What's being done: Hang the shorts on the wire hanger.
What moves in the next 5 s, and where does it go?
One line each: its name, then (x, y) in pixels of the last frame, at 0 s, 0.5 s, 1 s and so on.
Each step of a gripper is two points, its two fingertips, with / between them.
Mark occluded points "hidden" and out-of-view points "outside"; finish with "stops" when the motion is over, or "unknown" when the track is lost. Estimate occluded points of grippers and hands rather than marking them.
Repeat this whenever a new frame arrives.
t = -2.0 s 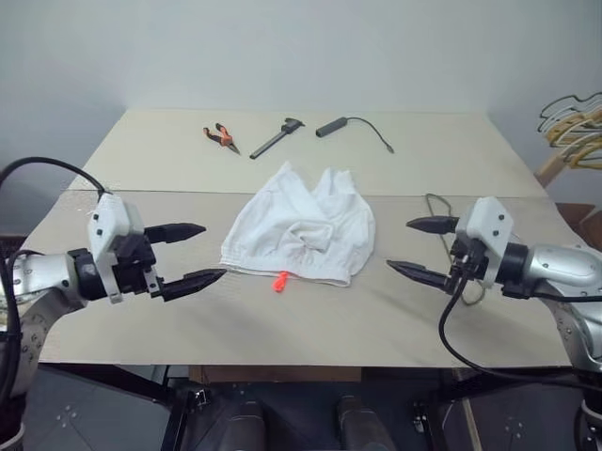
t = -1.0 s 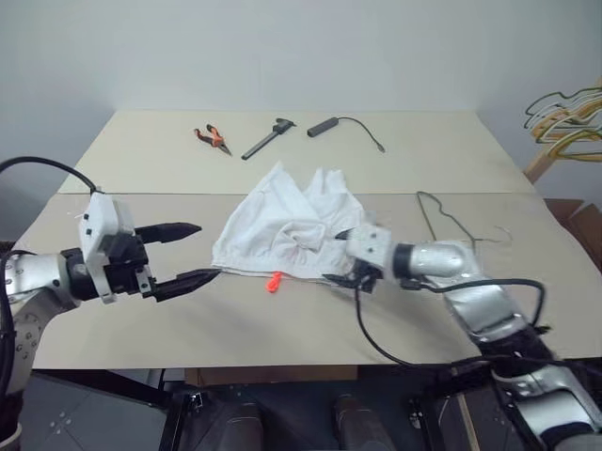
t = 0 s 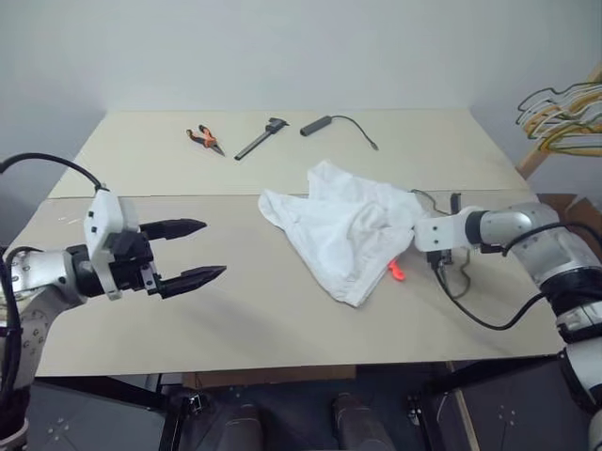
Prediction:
white shorts: (344, 229) (343, 230) (343, 230) (345, 226) (351, 219) (353, 238) (348, 246) (342, 247) (318, 233) (303, 242) (302, 214)
green wire hanger: (449, 239) (446, 237) (446, 237) (446, 237) (446, 237) (432, 233) (420, 230) (411, 227) (405, 225) (424, 233) (415, 229)
left gripper: (207, 225)/(227, 268) (211, 224)/(229, 267) (215, 221)/(234, 265) (218, 226)/(235, 270) (221, 233)/(234, 278) (247, 231)/(254, 272) (266, 238)/(267, 276) (261, 257)/(260, 262) (223, 224)/(220, 232) (188, 254)/(188, 265) (200, 229)/(198, 242)
right gripper: (412, 228)/(412, 233) (432, 245)/(431, 285) (369, 274)/(363, 293) (352, 286)/(350, 291) (388, 281)/(387, 286) (421, 296)/(423, 304) (423, 302)/(426, 311) (420, 300)/(423, 310) (396, 275)/(398, 285) (399, 234)/(399, 242) (392, 224)/(392, 231)

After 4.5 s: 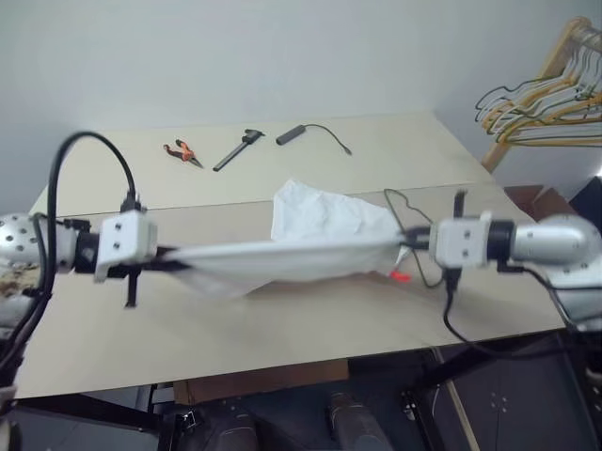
white shorts: (303, 242) (302, 214) (300, 186) (289, 227) (285, 249) (282, 271) (287, 287) (289, 295) (282, 297) stops
green wire hanger: (424, 233) (415, 229) (406, 224) (422, 244) (430, 244) (437, 244) (446, 249) (451, 254) (445, 250) (439, 237) (410, 180)
left gripper: (188, 254)/(188, 265) (200, 229)/(198, 242) (212, 205)/(208, 218) (201, 293)/(203, 300) (201, 334)/(203, 341) (201, 375)/(202, 383) (202, 331)/(191, 391) (254, 214)/(266, 261) (266, 219)/(277, 265) (266, 220)/(277, 267) (257, 168)/(274, 209)
right gripper: (399, 234)/(399, 242) (392, 224)/(392, 231) (386, 214)/(386, 220) (369, 252)/(373, 260) (376, 271)/(382, 281) (384, 291)/(390, 302) (417, 282)/(416, 323) (484, 266)/(455, 273) (469, 290)/(468, 295) (465, 277)/(466, 282) (468, 192)/(468, 197)

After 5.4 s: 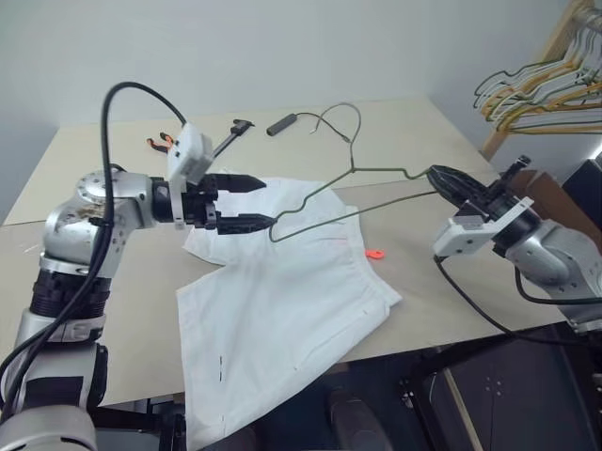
white shorts: (274, 300) (267, 301) (262, 303) (263, 304) (264, 305) (268, 305) (270, 303) (273, 301) (280, 298) stops
green wire hanger: (352, 188) (340, 179) (339, 175) (335, 191) (331, 207) (328, 217) (329, 217) (342, 219) (406, 244) (448, 275) (448, 291)
left gripper: (266, 185)/(277, 221) (286, 212)/(293, 245) (290, 225)/(290, 229) (281, 229)/(281, 234) (272, 233)/(272, 238) (268, 236)/(268, 241) (270, 237)/(270, 241) (262, 220)/(265, 237) (249, 219)/(257, 254) (248, 229)/(258, 274) (248, 236)/(256, 281)
right gripper: (429, 167)/(426, 173) (420, 152)/(416, 159) (420, 149)/(417, 156) (403, 169)/(399, 188) (385, 188)/(381, 221) (369, 210)/(366, 245) (366, 231)/(364, 241) (377, 249)/(376, 254) (420, 287)/(419, 291) (448, 325)/(446, 329) (450, 345)/(448, 350)

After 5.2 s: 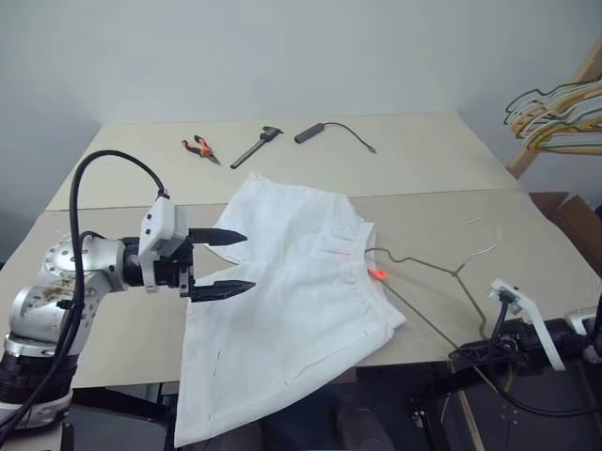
white shorts: (279, 300) (273, 295) (277, 293) (283, 291) (288, 279) (292, 266) (280, 273) (271, 286) stops
green wire hanger: (448, 297) (419, 259) (405, 248) (388, 243) (378, 208) (368, 171) (339, 178) (321, 195) (319, 196) (317, 199) (319, 174)
left gripper: (247, 239)/(256, 284) (243, 238)/(251, 284) (238, 243)/(246, 289) (235, 243)/(245, 289) (230, 204)/(239, 254) (224, 162)/(233, 217) (236, 159)/(239, 207) (261, 181)/(255, 218) (258, 207)/(257, 211) (261, 213)/(260, 216) (261, 203)/(260, 207)
right gripper: (451, 352)/(449, 357) (419, 305)/(417, 309) (413, 296)/(411, 300) (397, 287)/(395, 291) (395, 252)/(393, 256) (393, 216)/(391, 220) (376, 212)/(374, 217) (367, 220)/(365, 225) (368, 221)/(365, 229) (392, 213)/(384, 238) (461, 233)/(432, 257)

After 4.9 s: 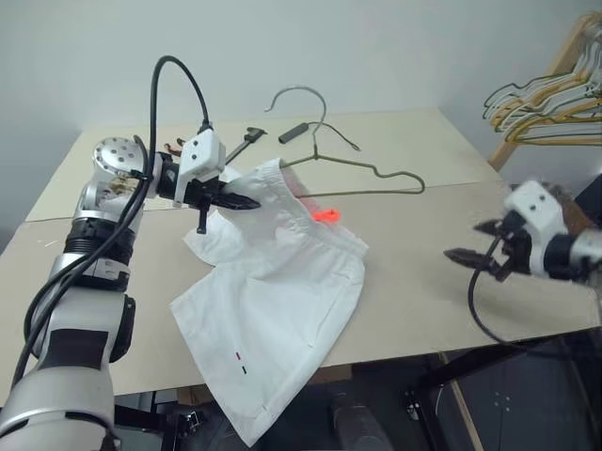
white shorts: (269, 287) (267, 288) (269, 290) (283, 292) (310, 294) (317, 293) stops
green wire hanger: (319, 174) (322, 178) (325, 184) (316, 200) (303, 228) (304, 244) (309, 240) (312, 238) (312, 235) stops
left gripper: (261, 203)/(260, 207) (264, 206)/(263, 210) (266, 210)/(265, 214) (257, 222)/(257, 225) (243, 241)/(242, 244) (244, 253)/(243, 256) (253, 249)/(252, 253) (255, 247)/(254, 251) (254, 243)/(253, 246) (252, 238)/(251, 247) (248, 221)/(247, 248)
right gripper: (473, 227)/(444, 253) (386, 258)/(368, 271) (341, 261)/(337, 264) (364, 253)/(361, 257) (395, 251)/(392, 254) (390, 241)/(388, 245) (391, 229)/(377, 255) (395, 199)/(378, 230) (308, 195)/(298, 223) (303, 218)/(301, 222) (307, 219)/(305, 224)

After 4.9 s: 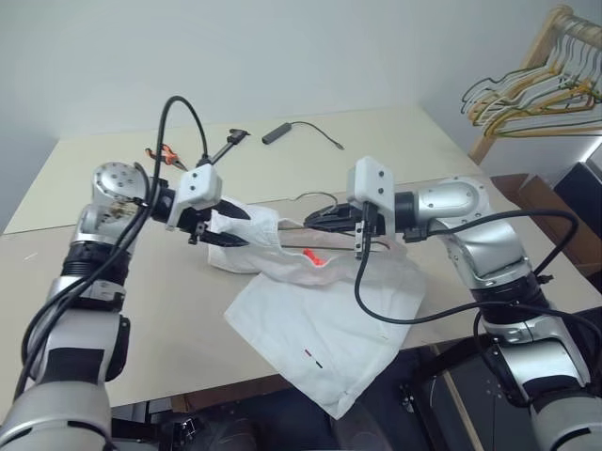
white shorts: (320, 291) (321, 291) (319, 290) (315, 291) (312, 293) (313, 292) (318, 290) (334, 286) (345, 279) stops
green wire hanger: (315, 236) (325, 233) (327, 231) (331, 236) (325, 243) (329, 245) (343, 232) (348, 211) (356, 203) (353, 202) (348, 202)
left gripper: (250, 218)/(249, 244) (238, 231)/(238, 263) (236, 238)/(235, 247) (227, 224)/(226, 228) (223, 219)/(222, 223) (221, 217)/(220, 221) (225, 222)/(224, 225) (236, 230)/(235, 234) (222, 204)/(226, 231) (261, 188)/(266, 230) (292, 192)/(296, 230)
right gripper: (306, 220)/(304, 225) (311, 217)/(309, 221) (313, 215)/(311, 219) (321, 218)/(319, 223) (318, 224)/(316, 228) (325, 227)/(323, 231) (333, 212)/(331, 217) (338, 188)/(337, 193) (345, 177)/(343, 182) (339, 175)/(337, 179) (334, 176)/(332, 179)

